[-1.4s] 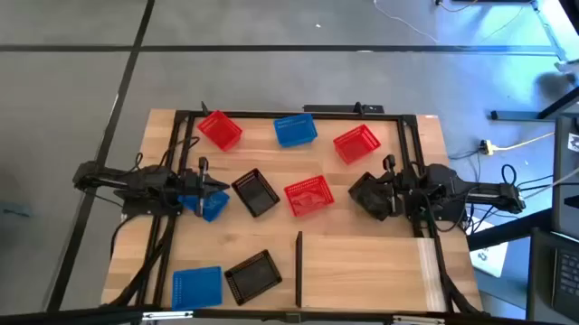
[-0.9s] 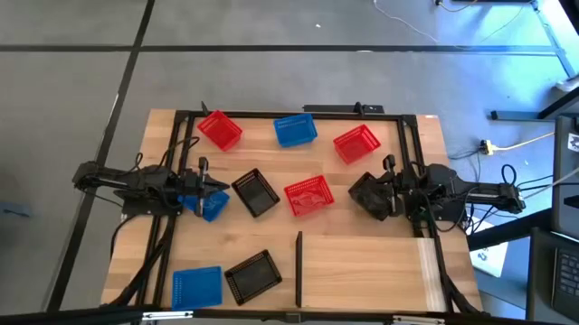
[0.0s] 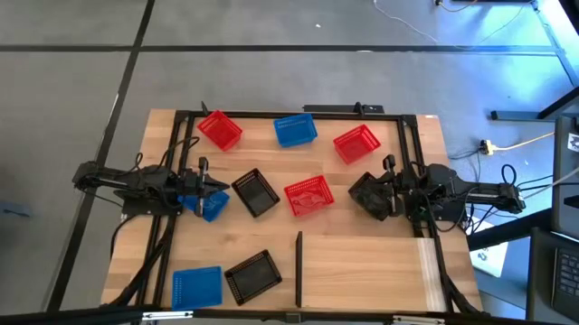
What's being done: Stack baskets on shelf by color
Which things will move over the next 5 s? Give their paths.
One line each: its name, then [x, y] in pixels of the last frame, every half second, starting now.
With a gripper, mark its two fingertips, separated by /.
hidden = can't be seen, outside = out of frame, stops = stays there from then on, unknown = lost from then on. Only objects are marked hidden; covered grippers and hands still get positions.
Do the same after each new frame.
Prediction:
robot's left gripper: [230, 187]/[230, 187] [225, 184]/[225, 184] [226, 187]/[226, 187] [224, 206]/[224, 206] [230, 195]/[230, 195] [234, 179]/[234, 179] [245, 181]/[245, 181] [247, 183]/[247, 183] [246, 185]/[247, 187] [253, 194]/[254, 199] [261, 212]/[261, 216]
robot's right gripper: [364, 183]/[364, 183] [364, 183]/[364, 183] [364, 183]/[364, 183] [365, 183]/[365, 183] [365, 183]/[365, 183] [376, 180]/[376, 179] [369, 173]/[369, 173] [360, 175]/[360, 174] stops

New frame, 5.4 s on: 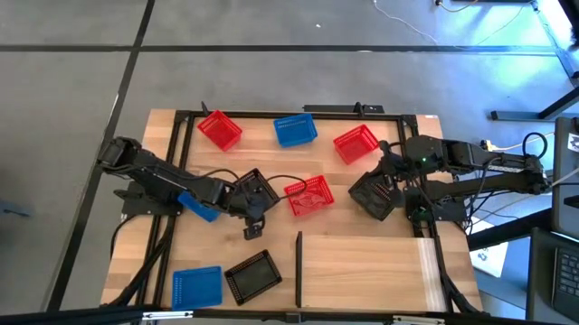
black plastic basket: [256, 192] [256, 192] [256, 191] [254, 189] [254, 188] [261, 190] [268, 174] [291, 185] [304, 205] [305, 203] [297, 160]
robot's left gripper: [263, 212]/[264, 216] [265, 211]/[266, 215] [265, 209]/[267, 213] [263, 206]/[264, 210] [261, 208]/[263, 212] [262, 215]/[262, 215] [269, 197]/[269, 197] [286, 199]/[286, 199] [295, 249]/[295, 249] [304, 228]/[304, 228] [303, 178]/[303, 178]

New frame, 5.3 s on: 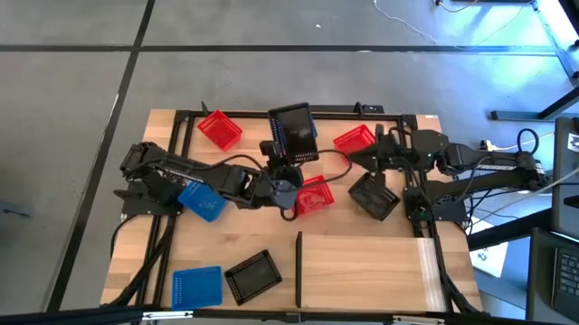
black plastic basket: [293, 134] [306, 156] [310, 166] [307, 151] [301, 135] [304, 134] [307, 136] stops
robot's left gripper: [296, 156]/[296, 156] [304, 174]/[304, 174] [308, 186]/[308, 186] [306, 175]/[306, 175] [296, 150]/[296, 150] [294, 145]/[294, 145] [296, 147]/[296, 147] [298, 154]/[298, 154] [304, 156]/[304, 156] [305, 152]/[304, 153] [310, 162]/[310, 163]
robot's right gripper: [344, 156]/[344, 155] [345, 153]/[345, 152] [344, 158]/[344, 158] [338, 157]/[339, 149] [331, 148]/[333, 141] [325, 141]/[328, 135] [323, 139]/[327, 133] stops

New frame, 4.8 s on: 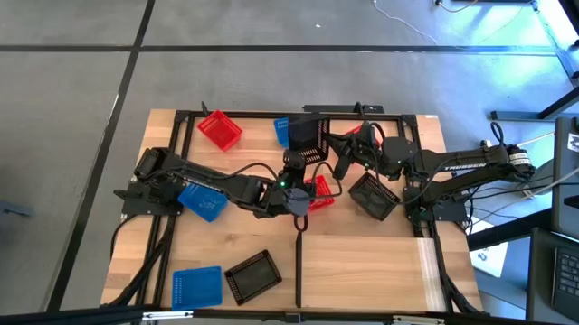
black plastic basket: [308, 138] [308, 139] [308, 139] [309, 139] [309, 139] [309, 139] [310, 139] [313, 140] [341, 145] [371, 161] [385, 191]
robot's left gripper: [308, 160]/[308, 160] [310, 162]/[310, 162] [310, 162]/[310, 163] [310, 161]/[309, 162] [311, 162]/[309, 165] [316, 169]/[313, 173] [317, 172]/[315, 176] [329, 178]/[328, 182] [303, 171]/[304, 175] [288, 161]/[290, 165] [291, 153]/[294, 157]
robot's right gripper: [323, 136]/[323, 135] [323, 136]/[323, 136] [323, 136]/[323, 136] [323, 136]/[323, 136] [324, 133]/[324, 133] [324, 133]/[324, 133] [324, 133]/[324, 133] [326, 132]/[326, 132] [355, 135]/[355, 135] [389, 151]/[389, 151] [397, 180]/[397, 180]

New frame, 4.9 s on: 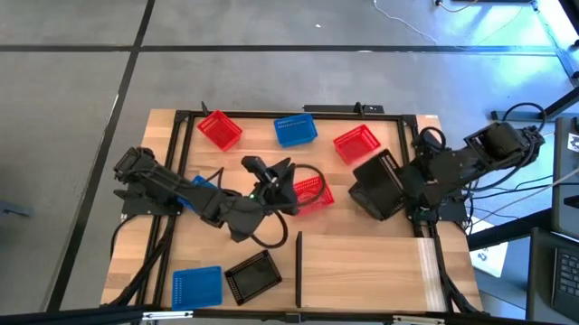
black plastic basket: [383, 184] [396, 218] [399, 254] [395, 272] [396, 272] [398, 271] [400, 270] [402, 272] [405, 273] [411, 273] [415, 273]
robot's left gripper: [291, 155]/[294, 160] [297, 162]/[299, 168] [296, 169]/[297, 176] [296, 170]/[297, 176] [296, 170]/[298, 176] [296, 170]/[297, 176] [296, 170]/[298, 176] [296, 176]/[297, 182] [295, 183]/[296, 190] stops
robot's right gripper: [395, 173]/[395, 173] [405, 206]/[405, 206] [409, 241]/[409, 241] [409, 261]/[409, 261] [410, 261]/[411, 261] [410, 261]/[412, 260] [403, 257]/[409, 255] [368, 261]/[371, 255] [359, 268]/[361, 262] [365, 267]/[368, 262] [375, 270]/[377, 264]

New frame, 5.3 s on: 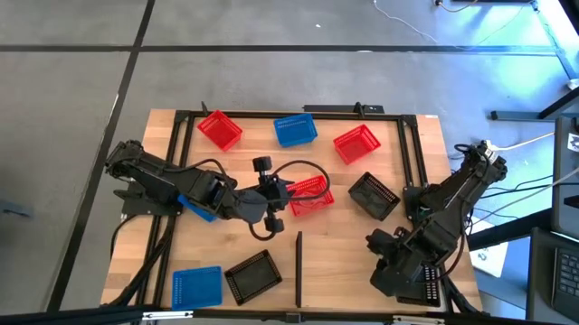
red plastic basket: [308, 195] [308, 195] [308, 195] [308, 195] [308, 195] [308, 195] [308, 195] [314, 197] [319, 202] stops
robot's left gripper: [295, 182]/[296, 188] [283, 172]/[285, 178] [281, 163]/[283, 167] [285, 172]/[287, 176] [294, 179]/[297, 182] [294, 179]/[297, 182] [294, 179]/[297, 183] [294, 184]/[297, 188] [297, 187]/[299, 191] [303, 191]/[306, 194] [306, 195]/[308, 199]
robot's right gripper: [377, 269]/[380, 264] [369, 240]/[371, 233] [372, 196]/[374, 189] [389, 173]/[390, 166] stops

